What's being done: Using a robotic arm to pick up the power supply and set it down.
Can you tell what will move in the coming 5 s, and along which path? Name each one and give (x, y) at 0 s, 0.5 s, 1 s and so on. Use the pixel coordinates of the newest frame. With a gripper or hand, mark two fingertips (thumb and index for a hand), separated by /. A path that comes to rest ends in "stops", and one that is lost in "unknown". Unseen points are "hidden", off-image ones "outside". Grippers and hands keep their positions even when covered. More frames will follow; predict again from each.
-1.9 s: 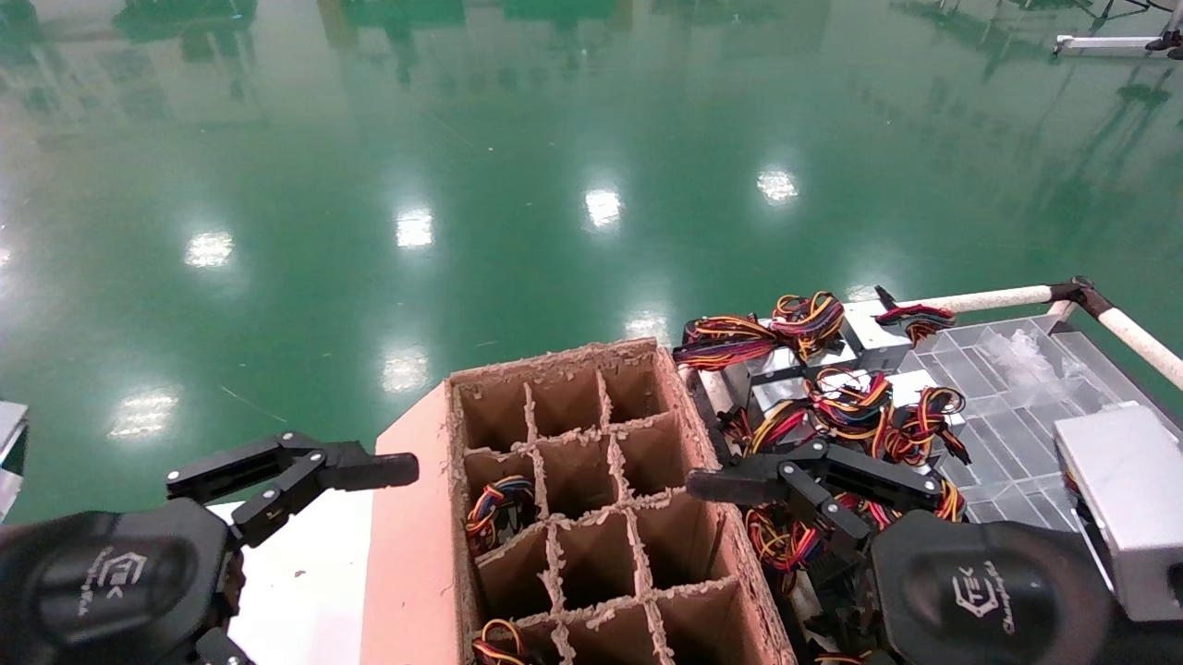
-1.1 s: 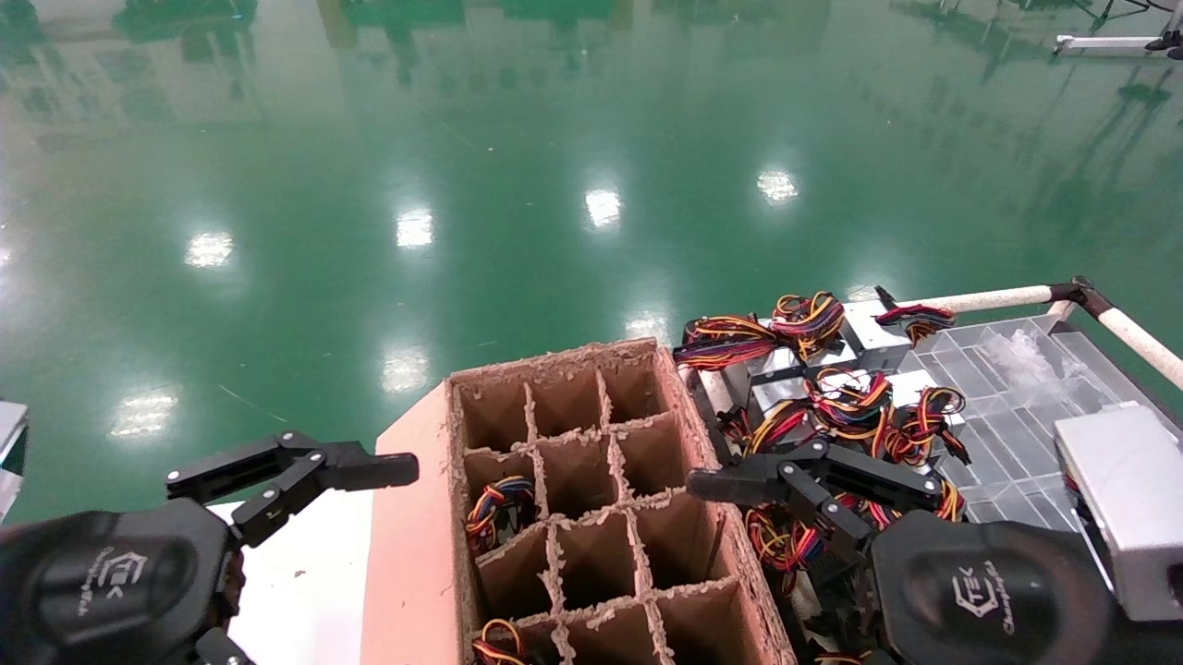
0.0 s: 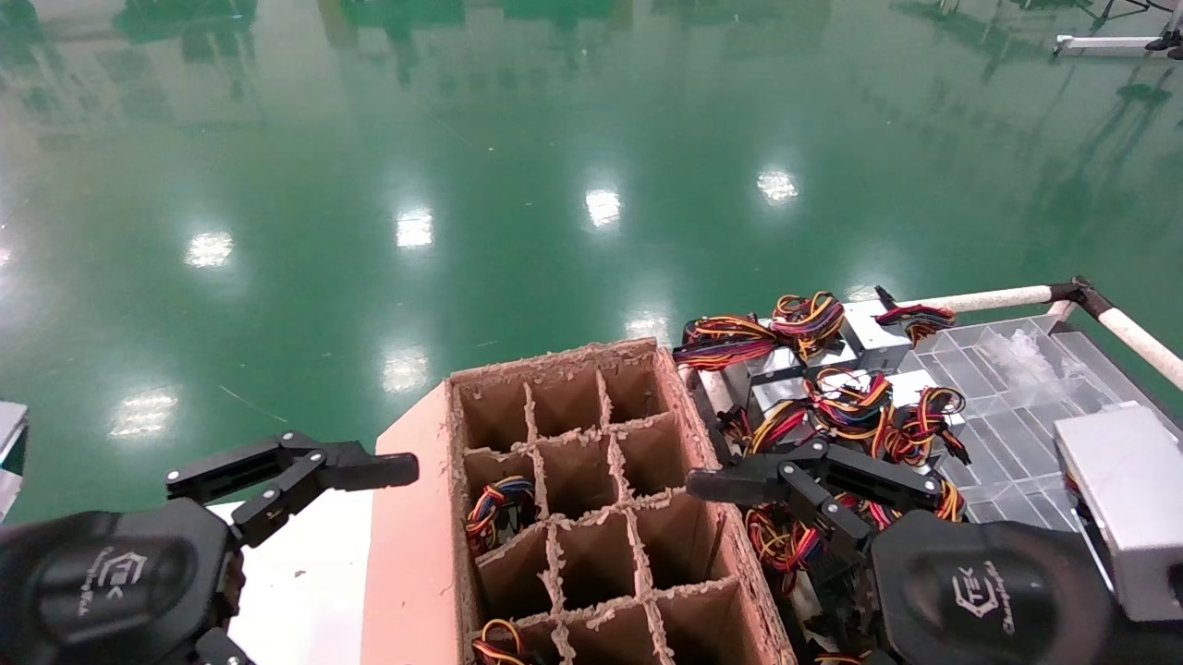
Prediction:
robot's left gripper: outside/(416, 464) outside/(416, 464) outside/(416, 464) outside/(416, 464) outside/(416, 464) outside/(416, 465) (418, 654)/(424, 473) (440, 606)/(442, 502) (450, 567)/(450, 533) (450, 555)/(451, 544) (450, 565)/(450, 535)
robot's right gripper: outside/(700, 515) outside/(700, 515) outside/(700, 515) outside/(700, 515) outside/(700, 515) outside/(700, 515) (684, 661)/(695, 502) (608, 570)/(629, 472) (534, 523)/(546, 438) (514, 519)/(519, 442) (503, 512)/(507, 457)

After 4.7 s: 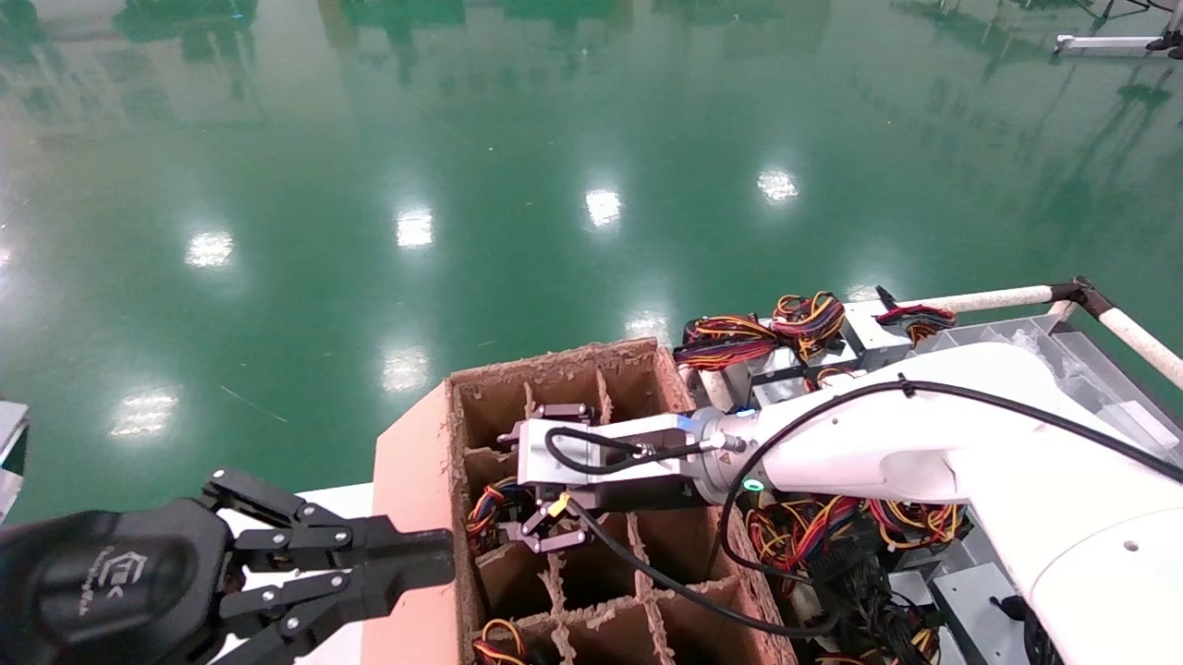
grey power supply with coloured cables: (503, 521) (502, 520) (505, 502) (524, 417) (543, 332) (827, 225) (1047, 295) (1093, 384) (1011, 449) (1005, 462) (997, 448)
robot's left gripper: (450, 556)/(450, 543) (448, 578)/(448, 524) (432, 627)/(435, 489) (411, 663)/(420, 468) outside/(416, 464) stops
robot's right gripper: (510, 518)/(513, 447) (502, 507)/(504, 467) (502, 491)/(503, 479) (517, 434)/(517, 429) (605, 231)/(607, 226) (894, 71)/(898, 64) (1156, 166)/(1161, 159) (1163, 291)/(1166, 285) (1077, 353)/(1079, 348) (1058, 383)/(1060, 380) (1056, 353)/(1059, 350)

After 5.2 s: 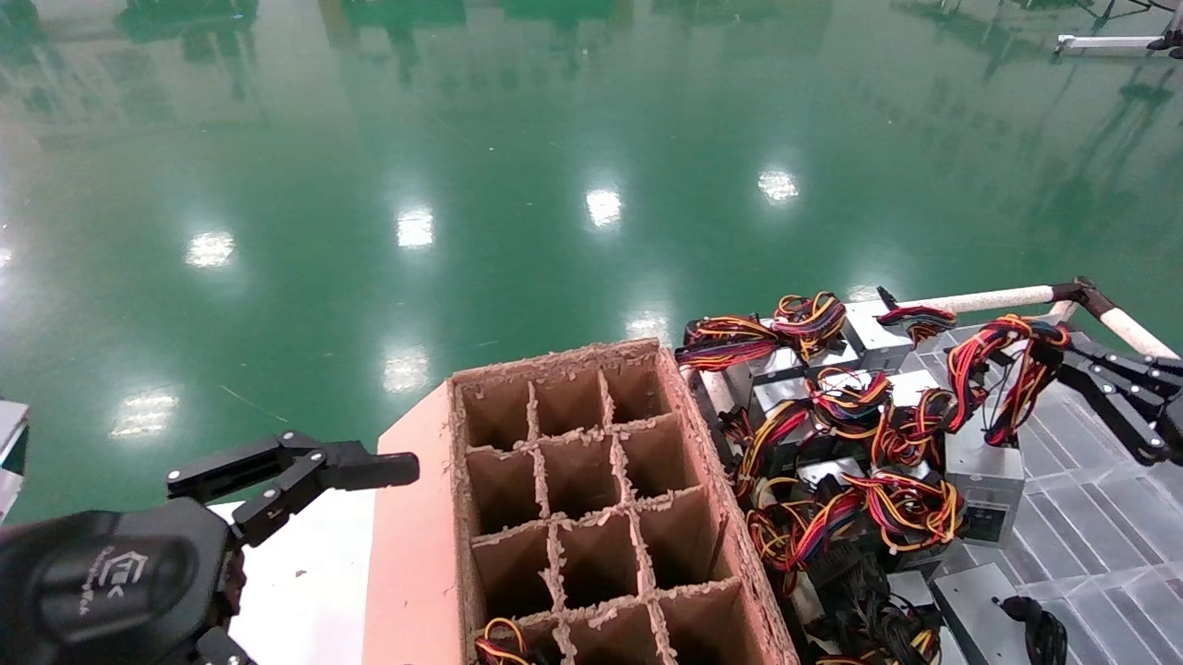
grey power supply with coloured cables: (991, 440) (1011, 440) (1018, 458) (1039, 467) (1041, 478) (1045, 496) (1048, 506) (1035, 495) (1009, 510) (989, 523) (989, 523)
hand on the right: outside outside outside outside outside outside (937, 201)/(956, 211) (891, 96)/(898, 109) (976, 84)/(974, 99) (1044, 74)/(1035, 91) outside
hand on the left: outside outside outside outside outside outside outside outside outside (866, 130)/(854, 126) (930, 198)/(913, 194)
robot's right gripper: (1056, 355)/(1059, 352) (1103, 361)/(1107, 360) (1144, 393)/(1148, 393) (1180, 418)/outside outside outside (1179, 470)/(1181, 471) (1155, 455)/(1160, 455) (1163, 436)/(1181, 437) (1168, 420)/outside (1089, 384)/(1142, 364)

